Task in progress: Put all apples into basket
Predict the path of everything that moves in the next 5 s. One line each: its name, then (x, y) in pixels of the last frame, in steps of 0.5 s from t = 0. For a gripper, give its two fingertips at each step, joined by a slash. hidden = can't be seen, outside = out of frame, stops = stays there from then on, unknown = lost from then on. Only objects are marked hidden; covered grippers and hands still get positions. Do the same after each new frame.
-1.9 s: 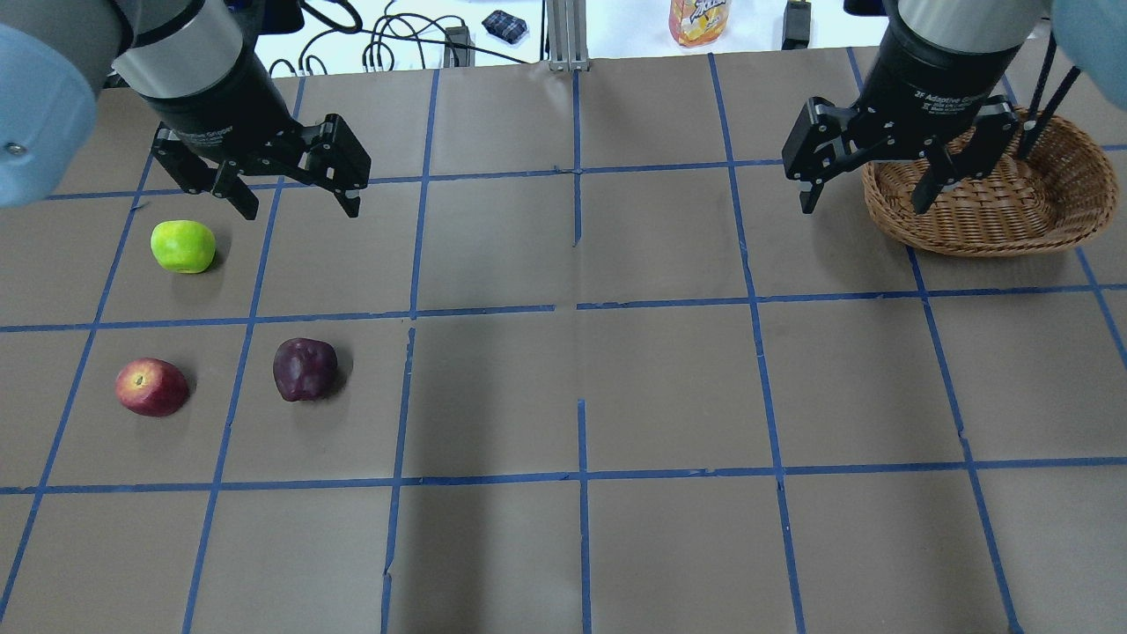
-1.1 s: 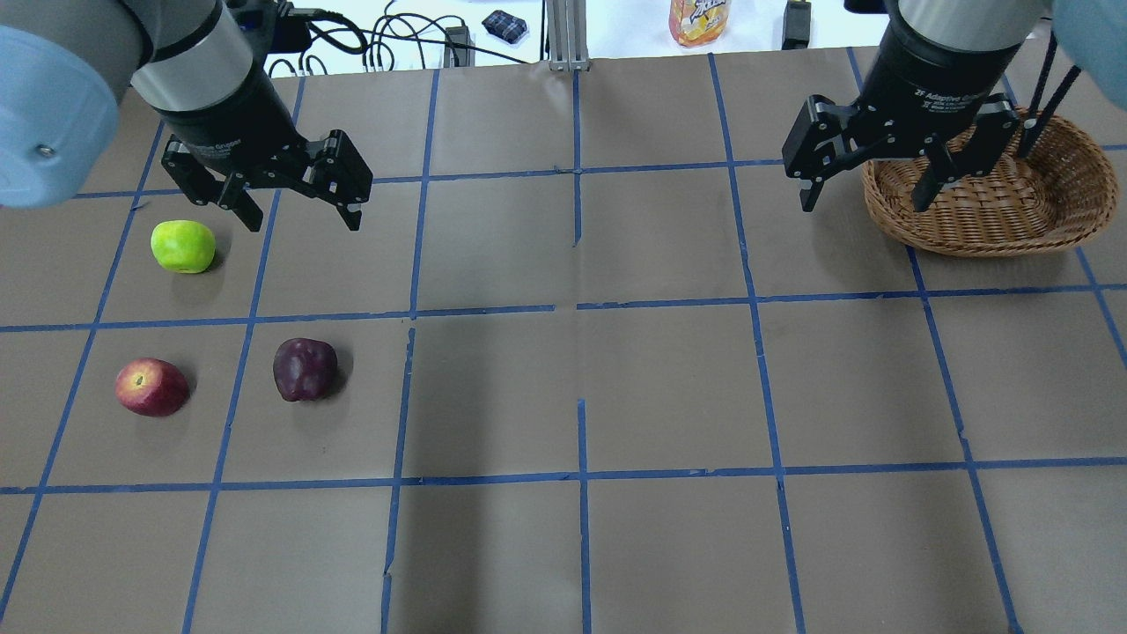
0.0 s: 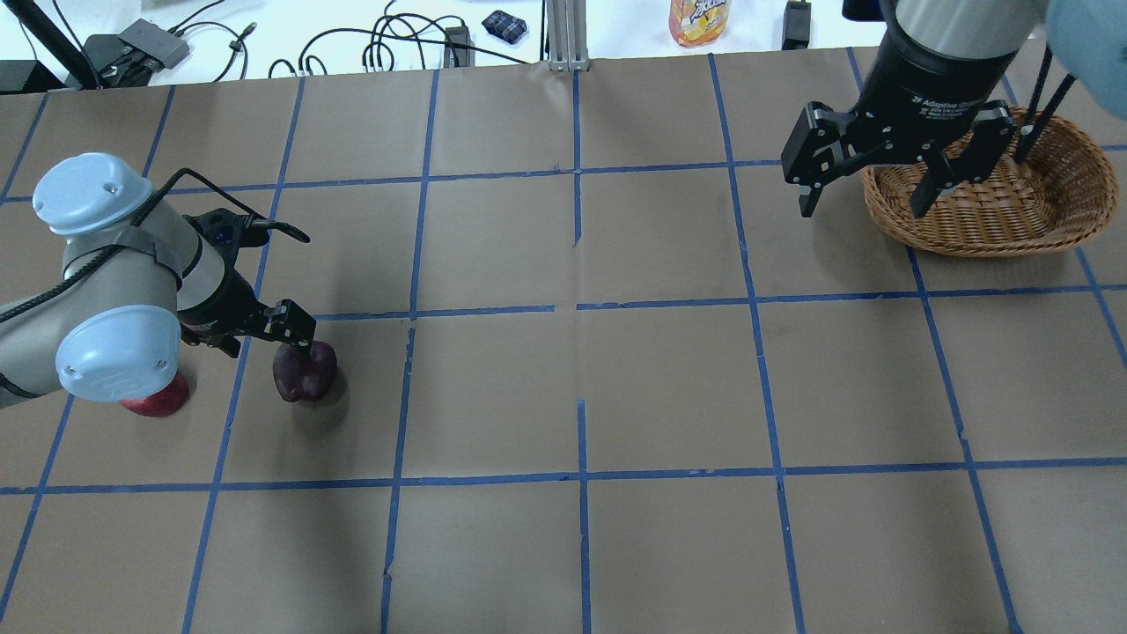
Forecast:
dark purple apple: (305, 368) (305, 368) (305, 367) (337, 340) (451, 299) (507, 296) (564, 293) (581, 292) stops
robot's left gripper: (242, 349)/(308, 348) (274, 364)/(333, 356) (283, 368)/(336, 360) (307, 338)/(358, 325) (438, 302)/(485, 274) (547, 290)/(583, 252) (554, 311)/(594, 268) (535, 267)/(575, 218) (434, 243)/(493, 210) (298, 266)/(366, 255) (156, 310)/(222, 312)
robot's right gripper: (807, 209)/(909, 209) (808, 208)/(910, 209) (808, 207)/(910, 208) (808, 209)/(910, 209) (807, 210)/(908, 210) (801, 215)/(899, 216) (798, 218)/(894, 218) (789, 213)/(881, 213) (697, 212)/(774, 203) (606, 242)/(672, 227) (562, 276)/(623, 258)

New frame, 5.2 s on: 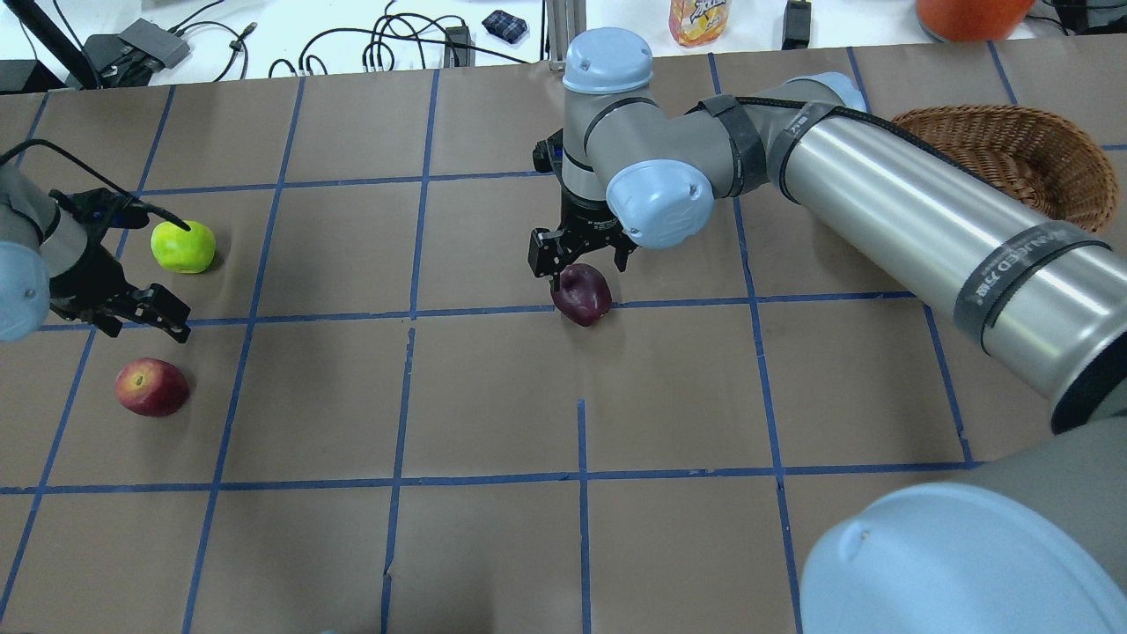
dark purple apple: (581, 292) (581, 292) (582, 291) (574, 275) (723, 208) (875, 141) (1008, 123) (1060, 146) (1059, 163) (1046, 172) (1044, 171)
red apple: (151, 386) (152, 389) (154, 391) (155, 384) (272, 344) (391, 303) (513, 282) (564, 291) stops
robot's left gripper: (124, 330)/(187, 334) (134, 367)/(195, 376) (131, 386)/(190, 395) (135, 383)/(186, 391) (205, 339)/(257, 348) (348, 308)/(401, 298) (501, 293)/(543, 264) (547, 315)/(587, 283) (540, 290)/(587, 249) (449, 271)/(507, 239) (284, 272)/(355, 259)
robot's right gripper: (558, 285)/(619, 268) (556, 293)/(614, 276) (557, 303)/(614, 286) (551, 285)/(600, 273) (653, 179)/(710, 178) (839, 104)/(903, 107) (986, 128)/(1051, 126) (1042, 149)/(1105, 146) (1032, 160)/(1092, 159) (1025, 165)/(1094, 165) (1000, 131)/(1072, 132)

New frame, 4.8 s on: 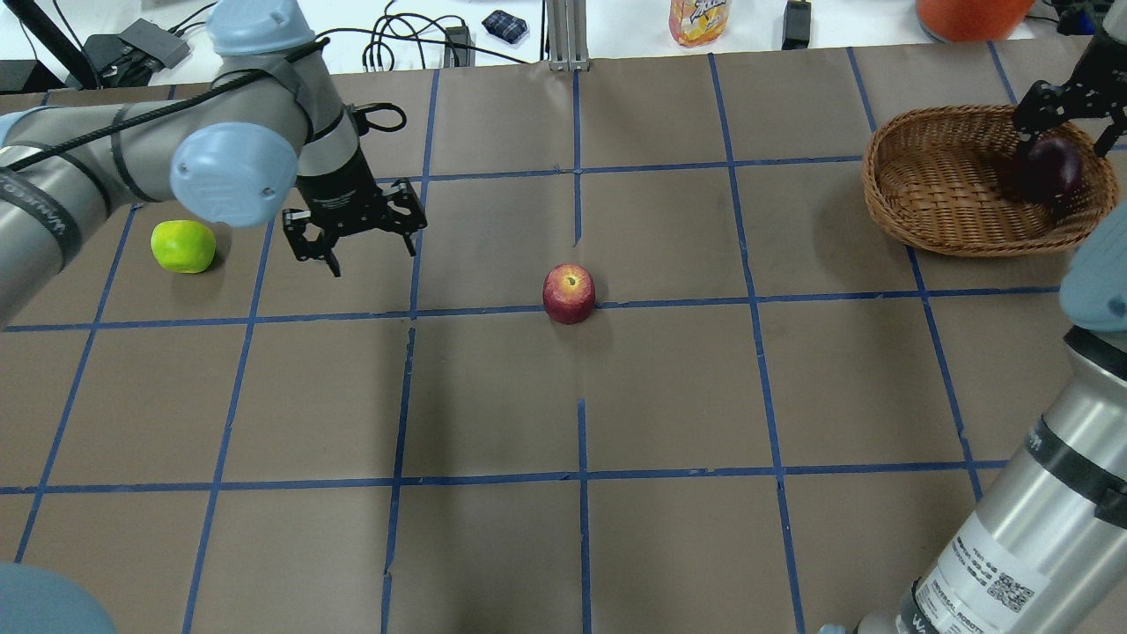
red apple: (569, 292) (569, 292) (569, 292) (569, 292) (569, 292) (569, 292) (569, 292) (568, 291) (569, 275) (672, 188) (834, 138)
green apple: (183, 247) (183, 247) (183, 247) (183, 247) (183, 247) (183, 247) (183, 247) (187, 243) (245, 242) (355, 253) (487, 271)
robot's left gripper: (344, 271)/(412, 251) (204, 276)/(275, 272) (118, 270)/(183, 275) (134, 234)/(192, 241) (140, 234)/(197, 245) (151, 240)/(207, 251) (162, 246)/(214, 256) (163, 241)/(214, 251) (221, 244)/(274, 250) (319, 264)/(373, 259) (469, 271)/(522, 253)
robot's right gripper: (1025, 151)/(1096, 151) (934, 110)/(1007, 111) (762, 106)/(835, 116) (608, 164)/(678, 171) (549, 227)/(614, 234) (541, 261)/(603, 268) (539, 276)/(601, 284) (543, 291)/(602, 298) (545, 275)/(593, 282) (631, 182)/(682, 196) (804, 120)/(861, 132)

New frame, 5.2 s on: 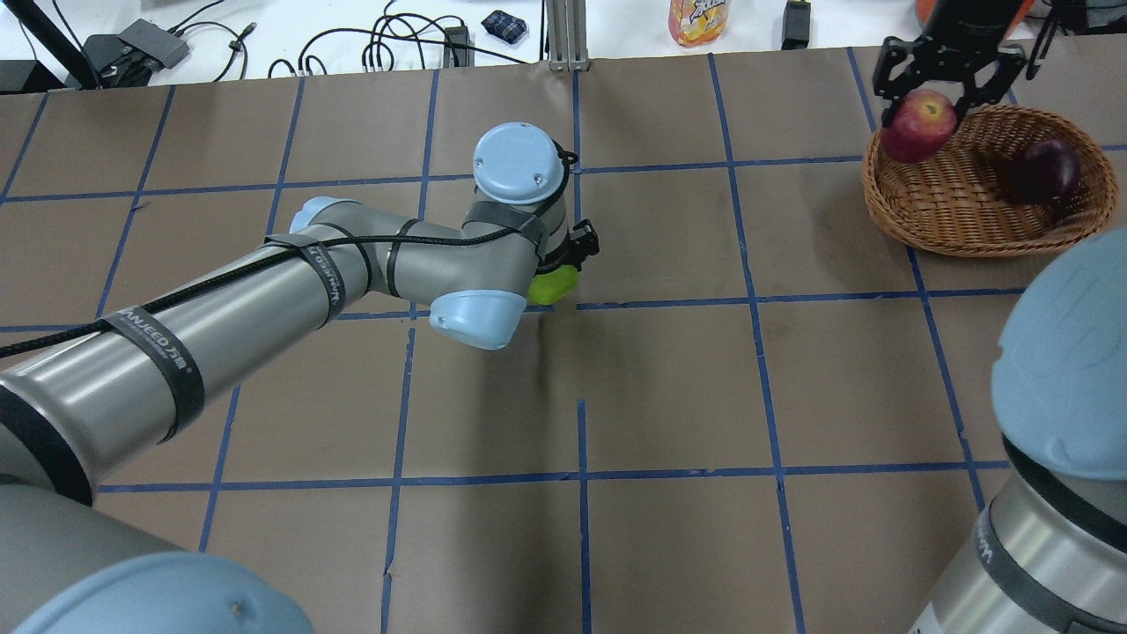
red apple: (917, 125) (1005, 146) (1018, 161) (1005, 173) (993, 181) (990, 181) (990, 181) hidden (990, 181) stops
green apple: (549, 280) (577, 300) stops
robot's left gripper: (518, 288)/(569, 266) (548, 315)/(598, 291) (533, 299)/(590, 270) (475, 269)/(546, 251) (387, 253)/(474, 251) (333, 221)/(421, 226) (296, 210)/(383, 217) (285, 223)/(374, 227) (276, 229)/(367, 225) stops
robot's right gripper: (884, 122)/(943, 127) (982, 146)/(1040, 140) (993, 163)/(1048, 156) (982, 174)/(1035, 167) (976, 164)/(1044, 156) (892, 141)/(961, 136) (706, 162)/(777, 159) (594, 226)/(664, 220) (553, 264)/(618, 256) (547, 287)/(609, 279) (547, 297)/(608, 289)

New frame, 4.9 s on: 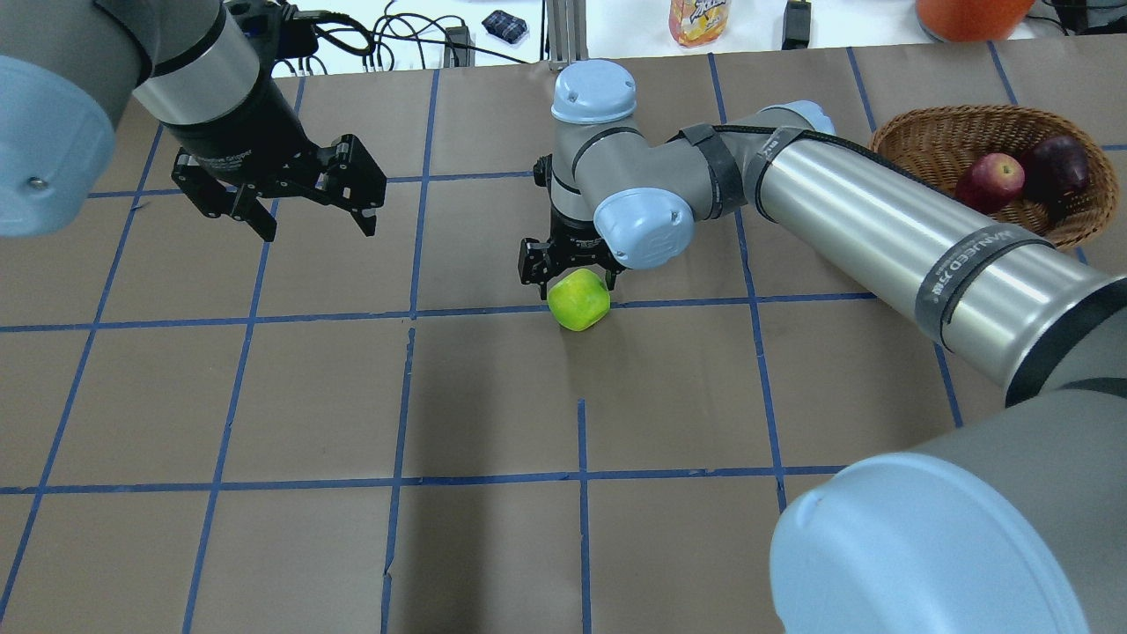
green apple: (578, 299) (572, 299) (582, 269) (728, 180) (866, 109) (936, 140) (941, 173) (935, 191) stops
robot's left gripper: (279, 234)/(370, 228) (281, 237)/(370, 235) (288, 239)/(376, 240) (293, 247)/(381, 248) (294, 248)/(381, 250) (294, 249)/(381, 251) (296, 248)/(383, 251) (300, 252)/(385, 256) (301, 249)/(386, 252) (300, 245)/(386, 245) (306, 241)/(392, 241)
robot's right gripper: (547, 295)/(608, 287) (543, 307)/(600, 298) (546, 272)/(604, 264) (660, 145)/(725, 148) (838, 104)/(905, 107) (914, 138)/(976, 136) (915, 167)/(974, 166) (927, 157)/(994, 156) (958, 98)/(1045, 97) (913, 111)/(1014, 108) (822, 155)/(919, 153)

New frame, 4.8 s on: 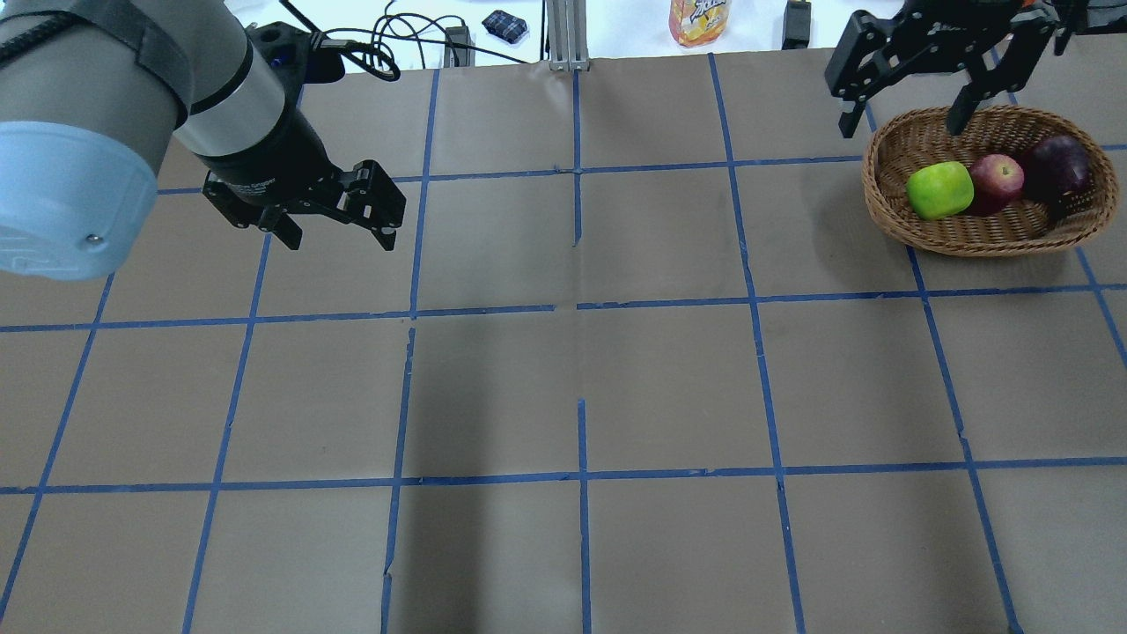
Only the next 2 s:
robot's left gripper: (304, 242)/(390, 242) (311, 237)/(395, 237) (320, 242)/(402, 245) (327, 249)/(404, 252) (340, 255)/(410, 260)
robot's right gripper: (846, 135)/(944, 132) (805, 185)/(902, 183) (779, 203)/(876, 203) stops

